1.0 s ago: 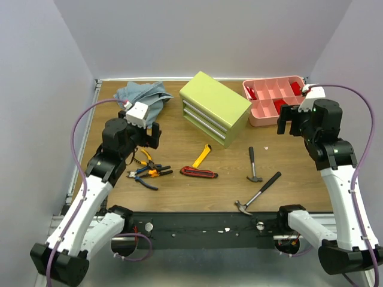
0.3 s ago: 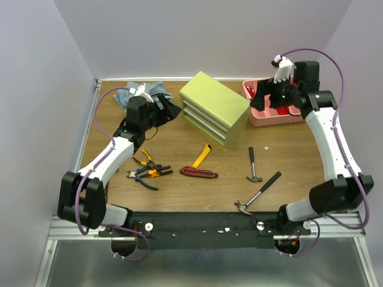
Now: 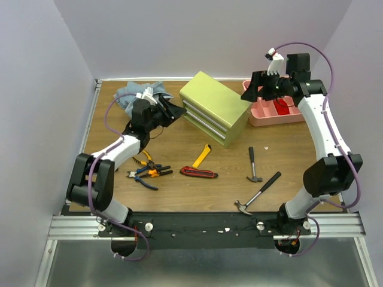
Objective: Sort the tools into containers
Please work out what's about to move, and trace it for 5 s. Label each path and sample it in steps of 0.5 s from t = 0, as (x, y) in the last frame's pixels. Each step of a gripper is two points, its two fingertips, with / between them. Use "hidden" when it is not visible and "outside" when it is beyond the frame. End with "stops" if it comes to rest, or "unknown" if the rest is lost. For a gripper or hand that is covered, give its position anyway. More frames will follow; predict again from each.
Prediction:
left gripper: (186, 111)/(178, 108) (188, 109)/(184, 108) (191, 107)/(189, 104) (192, 104)/(190, 101) (192, 104)/(190, 101) (188, 104)/(187, 102) (188, 105)/(189, 101) (191, 105)/(191, 101) (192, 102)/(192, 97) stops
right gripper: (241, 98)/(252, 102) (226, 95)/(238, 97) (226, 97)/(236, 99) (223, 98)/(233, 100) (215, 100)/(226, 102) (210, 100)/(221, 102) (209, 99)/(220, 101) stops

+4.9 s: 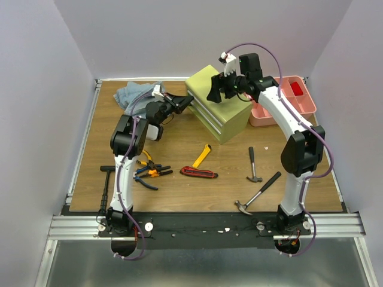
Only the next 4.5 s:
green drawer with silver handle: (217, 103) (217, 103) (217, 103) (217, 103) (218, 102) (214, 104) (205, 110) (201, 112) stops
left gripper: (194, 99)/(193, 96) (188, 100)/(189, 96) (193, 100)/(192, 96) (195, 98)/(194, 94) (196, 96)/(194, 93) (190, 98)/(189, 96) (180, 105)/(179, 103) (167, 107)/(159, 102) (154, 111)/(141, 102) (150, 117)/(134, 97)
right gripper: (207, 99)/(218, 103) (207, 97)/(217, 102) (207, 97)/(218, 102) (208, 97)/(218, 102) (207, 97)/(217, 102) (205, 96)/(216, 102) (206, 97)/(216, 102) (208, 97)/(218, 103) (226, 99)/(231, 105) (238, 104)/(242, 111)

